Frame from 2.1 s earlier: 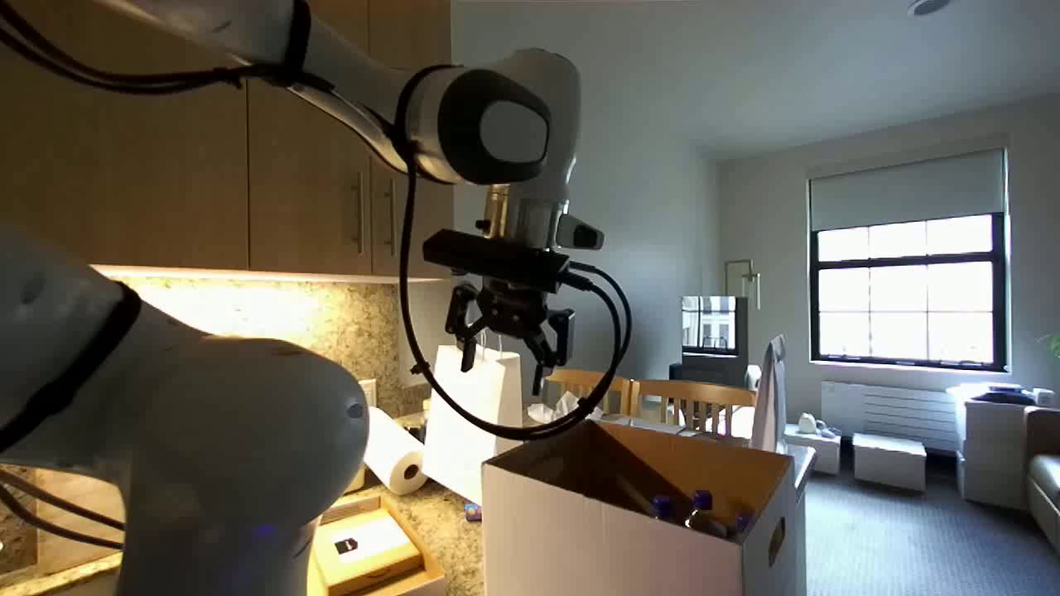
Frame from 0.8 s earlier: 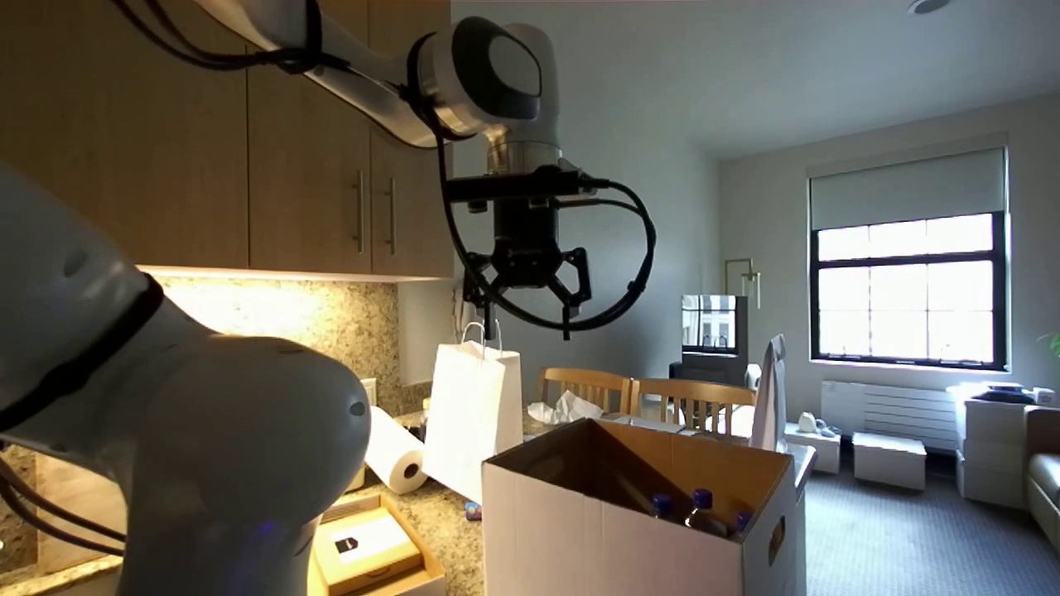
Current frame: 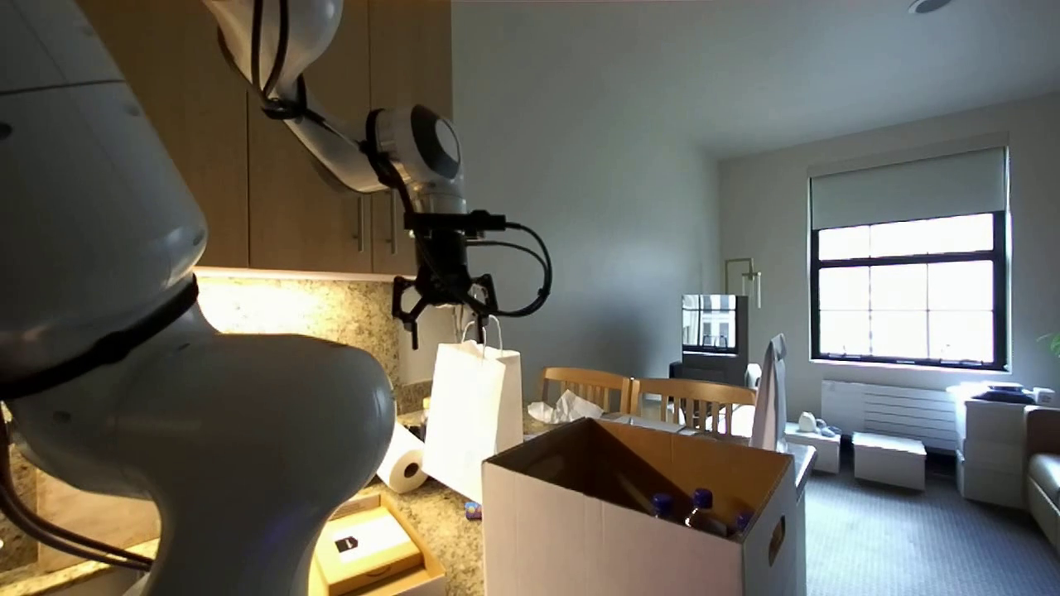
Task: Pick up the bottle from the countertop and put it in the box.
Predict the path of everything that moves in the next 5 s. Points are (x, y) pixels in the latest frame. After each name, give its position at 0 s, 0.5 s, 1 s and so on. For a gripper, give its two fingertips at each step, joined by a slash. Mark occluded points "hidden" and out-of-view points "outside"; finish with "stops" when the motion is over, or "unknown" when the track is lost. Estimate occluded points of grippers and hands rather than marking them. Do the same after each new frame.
gripper: (477, 346)/(418, 352) (422, 372)/(372, 383) (403, 381)/(356, 386) (364, 419)/(317, 421) (334, 443)/(292, 447) (305, 477)/(262, 483) (288, 488)/(242, 498) (286, 499)/(237, 512) (285, 507)/(234, 520) (275, 516)/(246, 523) (261, 520)/(258, 521)

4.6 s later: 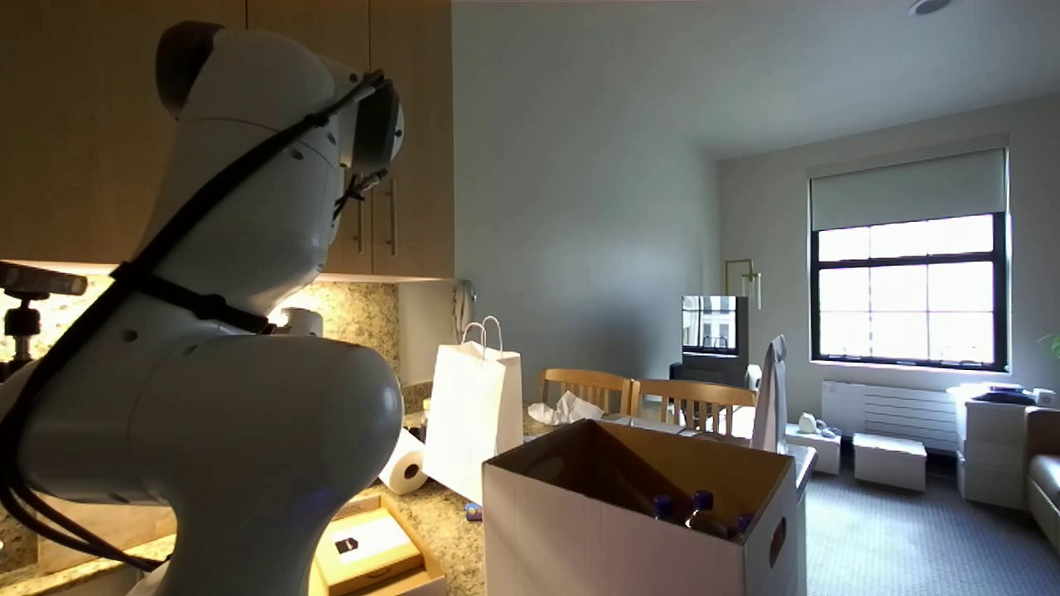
gripper: (272, 518)/(249, 523) (262, 520)/(259, 521) (273, 518)/(245, 524) (288, 511)/(232, 521) (291, 517)/(232, 526) (284, 527)/(241, 533) (278, 521)/(254, 524) (282, 497)/(258, 500) (312, 407)/(288, 410) (398, 298)/(377, 301) (505, 244)/(484, 248)

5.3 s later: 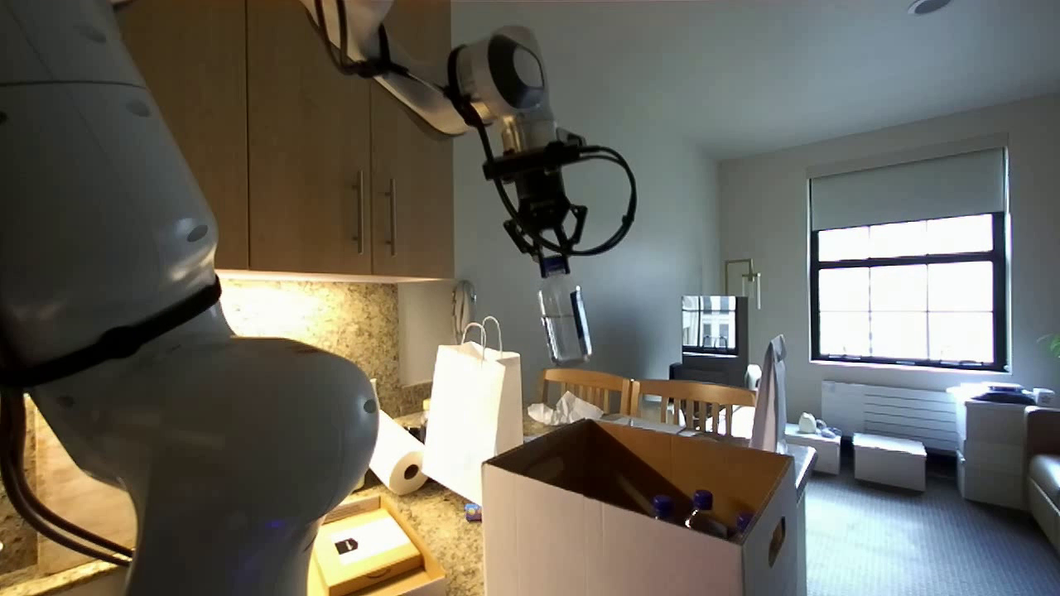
clear water bottle with blue cap: (563, 313) (624, 390) (671, 455) (683, 491) (682, 528) (678, 565) (677, 570) (691, 574) hidden hidden hidden
gripper: (565, 273)/(546, 276) (633, 348)/(613, 349) (684, 405)/(663, 401) (703, 447)/(680, 441) (696, 495)/(675, 487) (696, 525)/(675, 516) (697, 526)/(676, 517) (710, 531)/(689, 521) (728, 544)/(681, 522) (731, 542)/(673, 515) (714, 521)/(656, 497)

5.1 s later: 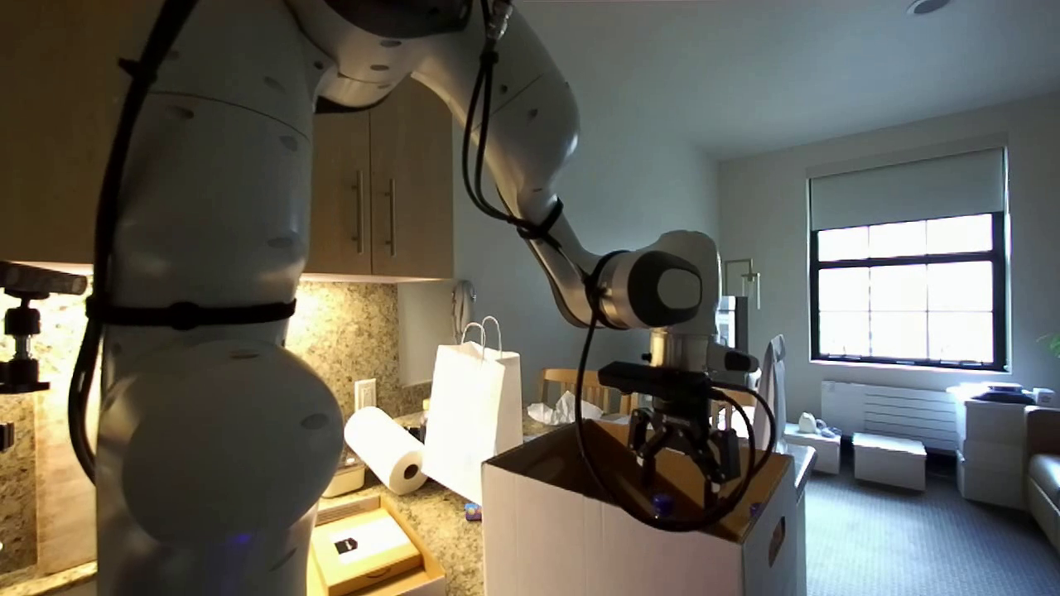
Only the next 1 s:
gripper: (708, 511)/(651, 488) (658, 411)/(598, 398) (590, 364)/(532, 350)

